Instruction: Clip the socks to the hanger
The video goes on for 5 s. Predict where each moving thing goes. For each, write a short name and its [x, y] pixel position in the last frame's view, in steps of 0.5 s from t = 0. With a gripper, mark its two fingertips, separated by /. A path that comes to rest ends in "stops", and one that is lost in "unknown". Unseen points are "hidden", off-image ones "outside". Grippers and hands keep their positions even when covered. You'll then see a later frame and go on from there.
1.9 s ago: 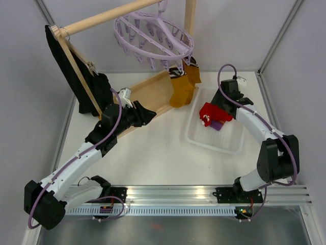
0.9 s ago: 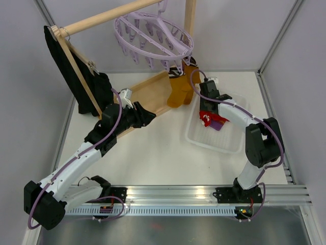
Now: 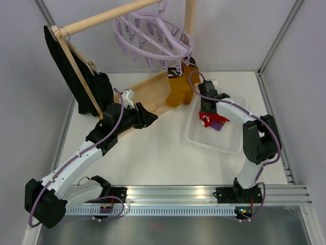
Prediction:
red Christmas sock: [213, 112] [212, 102] [210, 91] [210, 93] [209, 94] [209, 95] [212, 98] [214, 103] [214, 104] [212, 104] [185, 111]
robot's left gripper: [152, 117]/[157, 116] [171, 117]/[176, 118] [196, 109]/[200, 108] [207, 110]/[211, 107] [207, 107]/[210, 103] [210, 104]/[213, 100] [209, 103]/[212, 98] [210, 101]/[211, 98] [211, 103]/[212, 102] [211, 101]/[211, 101] [183, 102]/[183, 102]
robot's right gripper: [207, 110]/[207, 110] [213, 95]/[213, 95] [218, 88]/[218, 88] [215, 93]/[215, 93] [215, 92]/[215, 92] [216, 94]/[216, 94] [215, 97]/[215, 97] [216, 101]/[216, 101] [216, 101]/[216, 101] [215, 103]/[219, 103] [209, 97]/[219, 97]

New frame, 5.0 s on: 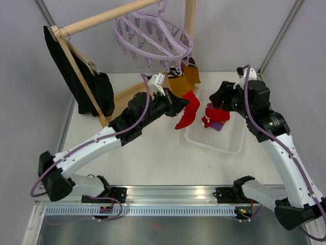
red Christmas sock: [188, 110] [151, 128] [140, 130] [139, 130] [139, 128] [139, 128] [139, 128] [140, 128] [142, 126] [151, 117] [162, 109]
robot's left gripper: [188, 101]/[188, 101] [153, 114]/[153, 114] [141, 117]/[141, 117] [140, 117]/[140, 117] [140, 115]/[140, 115] [140, 115]/[140, 115] [140, 114]/[140, 114] [141, 115]/[141, 115] [141, 115]/[141, 115] [149, 108]/[149, 108] [161, 97]/[161, 97]
robot's right gripper: [210, 97]/[221, 97] [185, 89]/[195, 88] [159, 78]/[169, 77] [157, 67]/[169, 67] [156, 62]/[168, 62] [158, 63]/[170, 62] [158, 61]/[170, 61] [160, 60]/[169, 60] [163, 61]/[168, 61] [166, 61]/[172, 61] [173, 62]/[178, 62]

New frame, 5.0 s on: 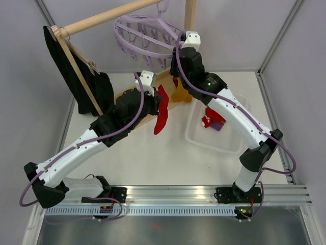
red Christmas sock: [162, 109] [169, 101] [166, 101] [170, 99] [172, 99] [172, 99] [171, 98] [170, 97] [171, 96] [172, 94] [174, 94]
robot's left gripper: [162, 97]/[162, 97] [170, 87]/[170, 87] [170, 86]/[170, 86] [174, 85]/[174, 85] [174, 82]/[174, 82] [174, 82]/[174, 82] [173, 83]/[173, 83] [171, 82]/[171, 82] [172, 81]/[172, 81] [174, 77]/[174, 77] [175, 75]/[175, 75]

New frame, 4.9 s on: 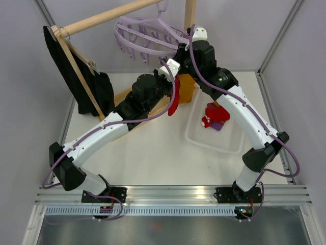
red Christmas sock: [174, 94] [174, 93] [171, 86] [172, 86] [173, 86] stops
red Christmas sock: [215, 115] [215, 115] [215, 115] [215, 115] [215, 115] [215, 116] [213, 96] [198, 99] [187, 108] [183, 110] [178, 113]
robot's left gripper: [175, 75]/[175, 75] [175, 74]/[179, 76] [157, 89]/[166, 93] [143, 109]/[152, 112] [142, 113]/[150, 115] [143, 113]/[152, 116] [158, 106]/[166, 111] [171, 86]/[177, 92] [176, 96]/[178, 104] [177, 103]/[178, 111] [176, 112]/[176, 113]
robot's right gripper: [173, 60]/[178, 60] [170, 61]/[184, 61] [181, 76]/[198, 76] [211, 104]/[224, 108] [207, 113]/[218, 115] [211, 118]/[211, 118] [216, 94]/[216, 94] [204, 98]/[204, 98] [193, 108]/[193, 108] [189, 108]/[189, 108] [183, 108]/[183, 108]

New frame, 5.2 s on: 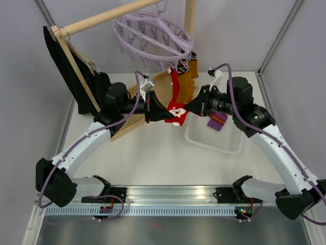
red Christmas sock: [176, 114] [163, 127] [153, 121] [147, 117] [146, 117] [145, 117] [144, 115] [146, 116] [148, 117] [164, 120] [154, 109]
robot's left gripper: [174, 116]/[174, 116] [168, 119]/[168, 119] [151, 108]/[151, 108] [144, 104]/[144, 104] [145, 104]/[145, 104] [143, 105]/[143, 105] [142, 103]/[142, 103] [142, 104]/[142, 104] [144, 105]/[141, 102] [134, 89]/[135, 89] [133, 96]/[141, 108]
robot's right gripper: [185, 107]/[185, 107] [185, 107]/[194, 104] [180, 114]/[187, 107] [158, 117]/[163, 108] [149, 110]/[155, 98] [151, 114]/[157, 101] [150, 117]/[155, 104] [144, 113]/[147, 104] [147, 108]/[147, 108] [164, 107]/[164, 107] [157, 92]/[157, 92]

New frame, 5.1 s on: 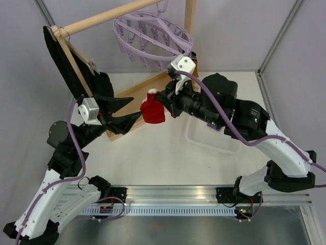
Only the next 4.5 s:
red Christmas sock: [153, 108] [152, 116] [147, 117] [143, 117] [138, 119] [131, 122] [130, 123] [129, 124] [132, 121] [134, 117]
robot's left gripper: [135, 97]/[143, 109] [137, 99]/[145, 112] [140, 98]/[147, 109] [143, 103]/[143, 103] [137, 100]/[137, 100] [132, 106]/[132, 106] [130, 106]/[130, 106] [130, 107]/[130, 107] [131, 105]/[131, 105] [136, 101]/[136, 101]
robot's right gripper: [156, 95]/[156, 95] [151, 101]/[151, 101] [147, 105]/[147, 105] [146, 106]/[146, 106] [154, 91]/[168, 85] [152, 73]/[164, 71] [153, 68]/[165, 67] [153, 65]/[165, 65] [157, 64]/[162, 65] [159, 64]/[164, 64]

